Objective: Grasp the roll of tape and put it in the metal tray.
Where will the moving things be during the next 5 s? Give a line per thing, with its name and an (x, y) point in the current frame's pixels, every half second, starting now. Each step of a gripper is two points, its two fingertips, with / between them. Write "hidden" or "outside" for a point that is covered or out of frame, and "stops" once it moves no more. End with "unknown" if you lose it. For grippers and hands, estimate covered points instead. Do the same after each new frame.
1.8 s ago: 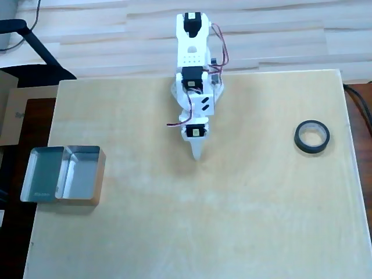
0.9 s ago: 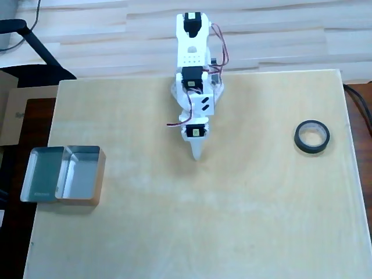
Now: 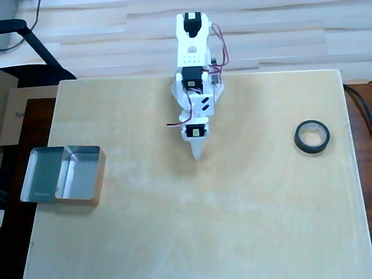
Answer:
gripper: (198, 159)/(198, 159) (198, 159)/(198, 159) (198, 159)/(198, 159) (198, 159)/(198, 159) (198, 159)/(198, 159) (198, 159)/(198, 159) (198, 159)/(198, 159) (195, 147)/(195, 147) (194, 118)/(194, 118) (263, 140)/(263, 140) (291, 116)/(291, 116)

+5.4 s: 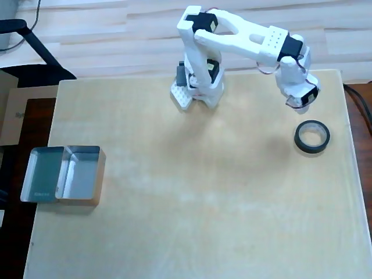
black tape roll: (312, 137) (312, 137) (312, 137) (312, 137) (312, 137) (312, 137) (314, 145) (315, 156) (254, 173) (97, 201) (51, 139)
gripper: (301, 111)/(301, 111) (306, 120)/(306, 120) (315, 123)/(317, 124) (304, 121)/(310, 128) (305, 123)/(314, 136) (296, 124)/(305, 137) (296, 123)/(297, 125) (305, 125)/(306, 127) (289, 179)/(289, 181) (116, 194)/(115, 195) (66, 133)/(64, 134)

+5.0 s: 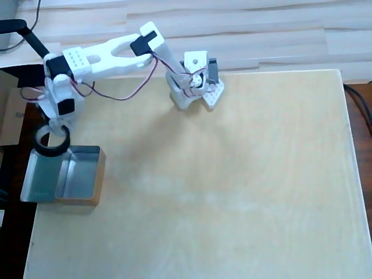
black tape roll: (51, 139) (78, 154) (82, 157) (84, 162) (85, 168) stops
gripper: (66, 133)/(64, 134) (95, 147)/(93, 148) (96, 149)/(95, 150) (95, 150)/(93, 151) (95, 151)/(84, 156) (91, 168)/(79, 174) (175, 194)/(175, 195) (183, 114)/(182, 114) (183, 144)/(183, 144) (188, 150)/(188, 150) (189, 150)/(189, 150)

